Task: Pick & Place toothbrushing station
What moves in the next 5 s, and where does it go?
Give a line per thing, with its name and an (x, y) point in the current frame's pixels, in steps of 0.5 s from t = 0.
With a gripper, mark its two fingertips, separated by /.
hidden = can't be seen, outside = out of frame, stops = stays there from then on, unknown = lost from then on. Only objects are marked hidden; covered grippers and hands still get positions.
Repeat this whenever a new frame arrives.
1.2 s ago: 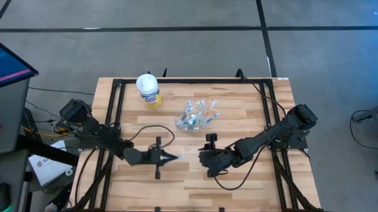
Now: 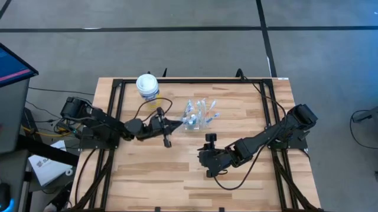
blue and white toothbrush: (181, 124) (180, 116) (181, 114) (183, 115) (184, 117) stops
robot's left gripper: (183, 123)/(183, 123) (183, 115)/(183, 115) (182, 111)/(182, 111) (185, 111)/(185, 111) (188, 112)/(188, 112) (187, 114)/(187, 114) (184, 116)/(184, 116) (183, 115)/(183, 115) (183, 113)/(184, 115) (179, 111)/(180, 115) (168, 127)/(168, 132)
robot's right gripper: (198, 156)/(198, 150) (198, 155)/(198, 150) (197, 154)/(197, 149) (197, 154)/(197, 148) (197, 154)/(197, 148) (198, 154)/(197, 148) (198, 154)/(197, 148) (198, 154)/(197, 149) (198, 154)/(197, 149) (198, 154)/(198, 149) (201, 146)/(202, 142)

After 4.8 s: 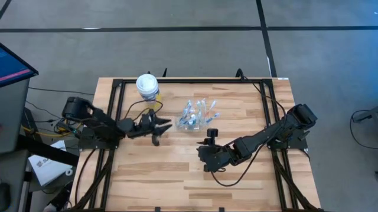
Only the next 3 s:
robot's left gripper: (172, 119)/(173, 123) (162, 128)/(162, 133) (158, 126)/(158, 131) (155, 123)/(155, 128) (153, 123)/(154, 128) (151, 121)/(151, 126) (147, 129)/(147, 133)
robot's right gripper: (197, 149)/(197, 144) (210, 140)/(211, 137) (228, 140)/(229, 136) (231, 133)/(231, 129) (240, 122)/(241, 119) (243, 119)/(244, 116) (239, 130)/(239, 127)

